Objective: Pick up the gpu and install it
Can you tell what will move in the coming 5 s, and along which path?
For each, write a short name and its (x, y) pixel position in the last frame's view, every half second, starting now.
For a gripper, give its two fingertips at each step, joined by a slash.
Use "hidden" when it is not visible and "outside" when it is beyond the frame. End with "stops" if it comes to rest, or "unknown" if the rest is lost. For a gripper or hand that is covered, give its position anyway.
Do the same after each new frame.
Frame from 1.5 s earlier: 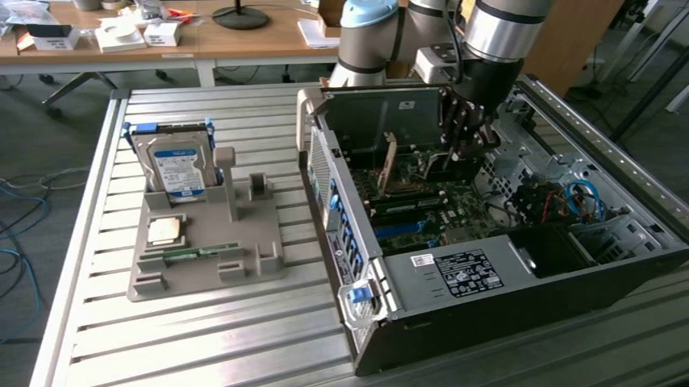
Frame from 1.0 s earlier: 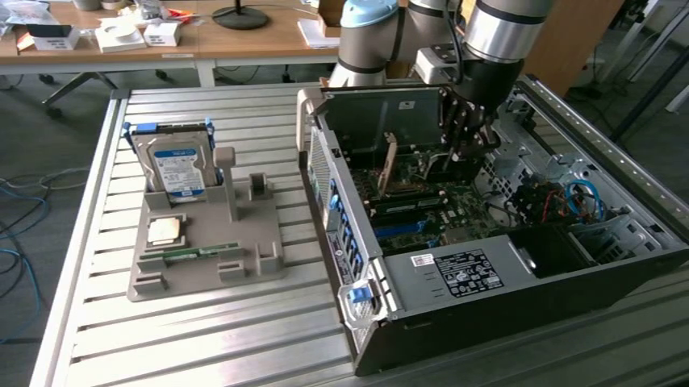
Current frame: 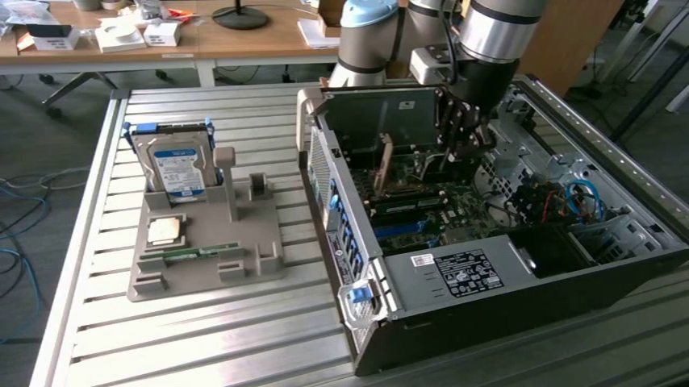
graphics card with metal bracket: (424, 175) (423, 176) (425, 180) (427, 187) (424, 188) (421, 188) (422, 190) (421, 192) (420, 195) (418, 197) (417, 201)
gripper: (443, 159)/(448, 166) (442, 159)/(446, 167) (445, 164)/(450, 172) (448, 168)/(452, 176) (444, 169)/(449, 177) (442, 169)/(447, 177) (442, 170)/(446, 178) (443, 173)/(448, 181) (442, 175)/(446, 183) (441, 178)/(445, 186) (439, 182)/(443, 190)

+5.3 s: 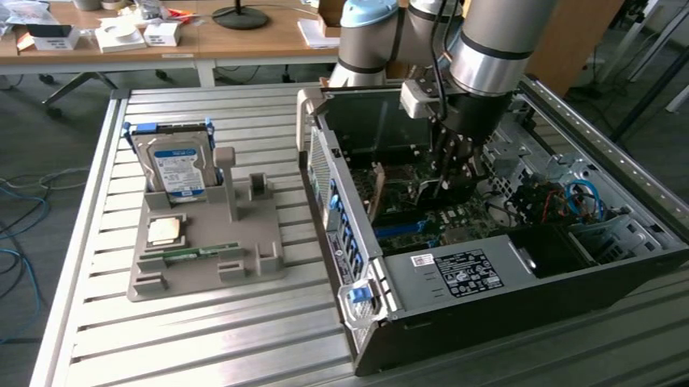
graphics card with metal bracket: (416, 203) (414, 205) (412, 206) (409, 207) (406, 209) (403, 210) (401, 212) (398, 213) stops
gripper: (437, 184)/(442, 192) (436, 187)/(440, 195) (434, 187)/(439, 196) (432, 189)/(436, 197) (430, 192)/(434, 200) (428, 193)/(432, 201) (423, 194)/(427, 202) (421, 195)/(425, 203) stops

